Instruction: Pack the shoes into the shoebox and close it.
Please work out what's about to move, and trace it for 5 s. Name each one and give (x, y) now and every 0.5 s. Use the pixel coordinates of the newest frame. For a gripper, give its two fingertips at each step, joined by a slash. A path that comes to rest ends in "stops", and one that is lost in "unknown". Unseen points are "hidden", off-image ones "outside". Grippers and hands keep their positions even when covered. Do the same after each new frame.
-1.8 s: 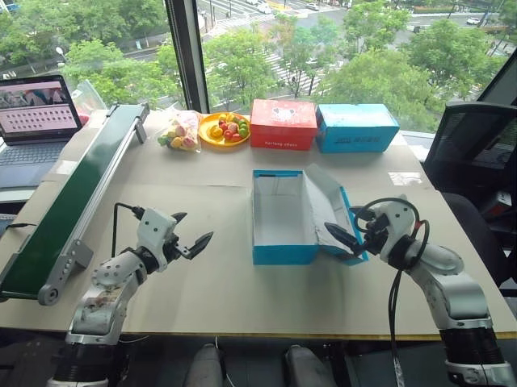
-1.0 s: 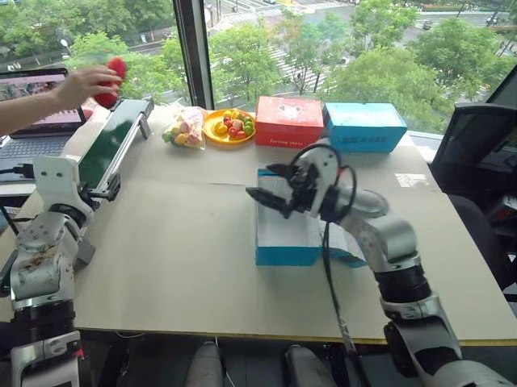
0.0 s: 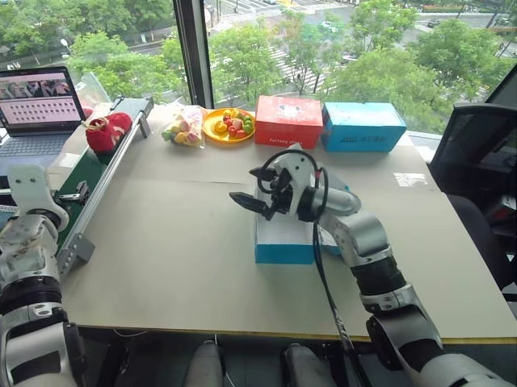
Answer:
red shoe: (108, 133) (95, 155) (120, 139) (145, 124) (218, 113) (277, 128) (284, 124) (290, 169) (291, 206) (289, 216) (289, 223)
left gripper: (34, 180)/(85, 182) (39, 187)/(84, 190) (85, 164)/(119, 169) (131, 141)/(153, 148) (204, 133)/(222, 142) (258, 148)/(275, 160) (235, 157)/(258, 174) (209, 171)/(234, 195) (199, 173)/(223, 199) (193, 168)/(218, 194) (162, 169)/(192, 189)
right gripper: (249, 172)/(229, 194) (250, 174)/(231, 197) (261, 166)/(240, 181) (271, 158)/(249, 165) (285, 133)/(276, 131) (303, 115)/(296, 110) (302, 126)/(293, 124) (304, 164)/(298, 167) (300, 174)/(291, 183) (294, 148)/(280, 164) (289, 148)/(269, 167)

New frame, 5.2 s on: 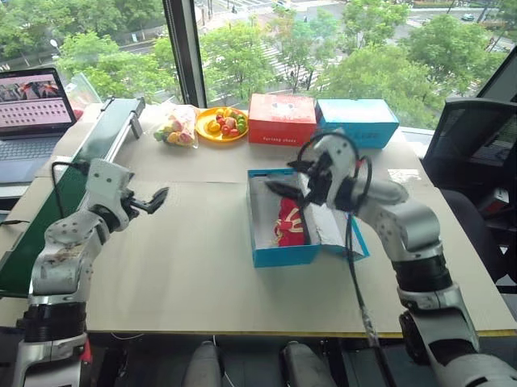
red shoe: (290, 223) (294, 223) (294, 223) (295, 223) (297, 223) (299, 223) (301, 223) (297, 223) stops
red shoe: hidden (115, 89) (109, 115) (96, 137) (93, 148) (103, 147) (112, 146) (169, 100) (262, 77) (277, 89) (274, 101)
left gripper: (134, 173)/(169, 188) (64, 187)/(107, 192) (44, 177)/(93, 180) (26, 175)/(74, 179) (31, 170)/(73, 174) (60, 160)/(92, 164) (89, 150)/(111, 155) (153, 106)/(169, 110) (237, 90)/(255, 97) (251, 99)/(270, 108) (236, 106)/(263, 120)
right gripper: (287, 164)/(264, 182) (259, 184)/(242, 206) (234, 174)/(217, 202) (235, 172)/(218, 201) (238, 170)/(221, 199) (241, 167)/(223, 193) (244, 164)/(225, 187) (256, 129)/(238, 136) (262, 98)/(252, 96) (279, 94)/(270, 89) (280, 107)/(272, 103)

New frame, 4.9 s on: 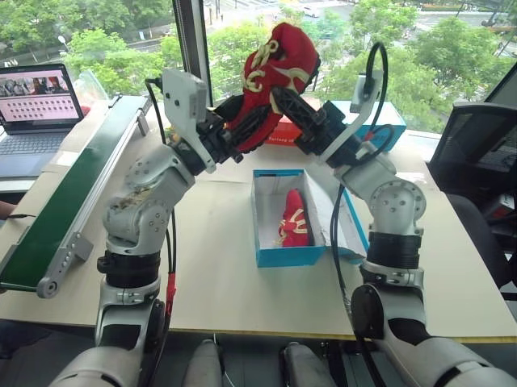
red shoe: (275, 86) (271, 162) (271, 204) (270, 222) (270, 226) (270, 226) (270, 227) (270, 227) (270, 227) hidden hidden
blue shoebox with hinged lid: (302, 219) (302, 219) (301, 220) (300, 223) (300, 223) (300, 223) (300, 219) (301, 209) (287, 210) (284, 223) (284, 226)
left gripper: (243, 95)/(271, 106) (205, 148)/(231, 174) (200, 158)/(226, 187) (198, 159)/(226, 188) (208, 172)/(231, 202) (222, 187)/(236, 220) (225, 190)/(235, 223) (220, 191)/(230, 224) (212, 191)/(224, 225) (208, 198)/(224, 231) (206, 202)/(225, 234)
right gripper: (281, 94)/(272, 89) (278, 159)/(271, 161) (278, 196)/(271, 201) (278, 202)/(265, 216) (303, 229)/(290, 240) (333, 262)/(324, 268) (345, 260)/(337, 263) (355, 218)/(349, 218) (326, 193)/(319, 193) (263, 170)/(258, 173) (252, 206)/(246, 210)

